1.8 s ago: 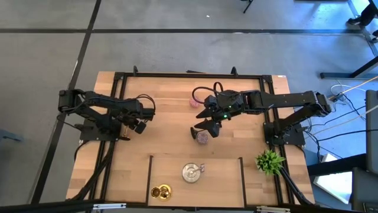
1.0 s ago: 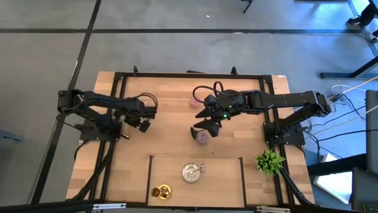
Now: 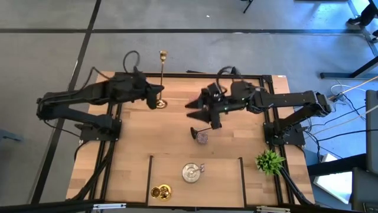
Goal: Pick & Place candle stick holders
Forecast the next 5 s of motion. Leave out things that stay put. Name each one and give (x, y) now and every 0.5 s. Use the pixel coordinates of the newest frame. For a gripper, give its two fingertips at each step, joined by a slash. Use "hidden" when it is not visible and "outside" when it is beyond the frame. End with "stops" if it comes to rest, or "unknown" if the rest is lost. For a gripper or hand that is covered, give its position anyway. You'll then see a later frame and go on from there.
tall gold candlestick holder: (162, 81) (170, 92) (177, 101) (180, 101) (181, 102) (182, 104) (194, 116) (215, 133) (232, 153) (243, 175) (243, 183)
robot's left gripper: (164, 87)/(164, 87) (172, 99)/(172, 99) (180, 110)/(180, 110) (182, 108)/(182, 108) (184, 111)/(184, 111) (174, 107)/(172, 109) (156, 85)/(156, 88) (162, 95)/(163, 98) (167, 109)/(168, 111) (161, 111)/(163, 114) (162, 120)/(164, 122)
robot's right gripper: (186, 114)/(185, 106) (186, 91)/(185, 85) (179, 97)/(180, 91) (179, 99)/(179, 94) (179, 97)/(179, 97) (179, 98)/(179, 98) (185, 109)/(185, 109) (210, 126)/(211, 126) (236, 147)/(236, 147) (241, 170)/(241, 169) (241, 180)/(241, 179)

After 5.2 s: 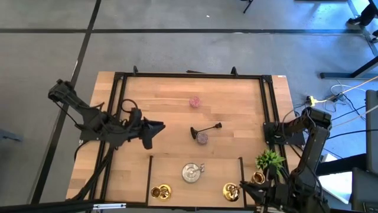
tall gold candlestick holder: (243, 186) (237, 194) (235, 197) stops
robot's right gripper: (240, 183)/(241, 182) (238, 188)/(238, 187) (232, 195)/(232, 194) (231, 194)/(231, 193) (231, 192)/(231, 191) (230, 194)/(231, 190) (231, 195)/(231, 190) (230, 199)/(232, 187) (230, 199)/(232, 187) (231, 197)/(232, 189) (231, 195)/(232, 190)

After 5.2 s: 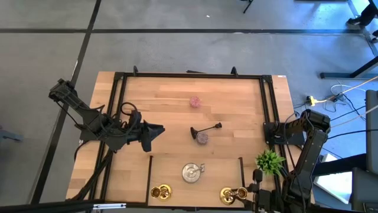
robot's left gripper: (163, 127)/(165, 129) (163, 127)/(165, 129) (163, 127)/(165, 129) (163, 127)/(165, 130) (163, 127)/(165, 130) (163, 127)/(165, 130) (163, 126)/(165, 129) (163, 125)/(165, 128) (164, 126)/(165, 129) (166, 122)/(168, 124) (171, 112)/(173, 115)
robot's right gripper: (231, 195)/(231, 190) (230, 194)/(231, 189) (230, 193)/(231, 189) (230, 195)/(231, 192) (231, 201)/(231, 191) (237, 203)/(235, 193) (238, 181)/(238, 175) (241, 153)/(243, 148) (241, 151)/(243, 146) (235, 137)/(238, 133) (230, 125)/(234, 121)

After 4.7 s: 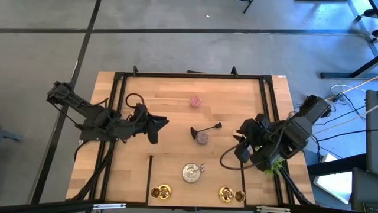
robot's left gripper: (167, 118)/(169, 120) (173, 106)/(175, 108) (175, 100)/(177, 103) (180, 100)/(183, 108) (186, 98)/(190, 107) (188, 97)/(192, 107) (192, 93)/(197, 106) (191, 90)/(199, 101) (190, 93)/(197, 103) (191, 95)/(199, 105) (196, 99)/(203, 110)
robot's right gripper: (234, 136)/(237, 132) (225, 116)/(228, 112) (205, 97)/(208, 94) (197, 102)/(204, 97) (201, 111)/(209, 103) (206, 115)/(214, 106) (209, 115)/(218, 106) (212, 115)/(221, 106) stops

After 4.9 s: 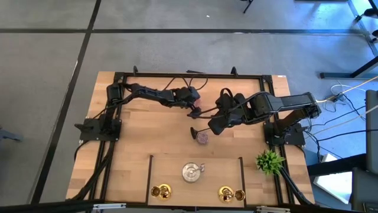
pink glass candle holder: (196, 103) (197, 106) (198, 107) (198, 107) (198, 108) (198, 108) (198, 109) (198, 109) (197, 108) (196, 107) (183, 123)
robot's left gripper: (194, 99)/(201, 109) (199, 103)/(204, 114) (199, 103)/(204, 115) (198, 104)/(204, 114) (199, 104)/(205, 115) (195, 104)/(200, 116) (196, 105)/(201, 116) (198, 105)/(203, 116) (197, 108)/(201, 115) (196, 104)/(200, 113) (184, 120)/(183, 130)

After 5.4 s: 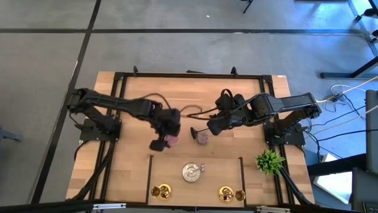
pink glass candle holder: (171, 140) (165, 152) (167, 157) (169, 161) (169, 162) (169, 162) (168, 163) (168, 164) stops
robot's left gripper: (174, 136)/(170, 146) (173, 147)/(164, 156) (173, 153)/(163, 162) (175, 158)/(164, 165) (175, 158)/(163, 166) (175, 158)/(163, 166) (174, 160)/(162, 168) (175, 161)/(162, 169) (175, 162)/(162, 170) (175, 158)/(161, 168) (175, 147)/(162, 158)

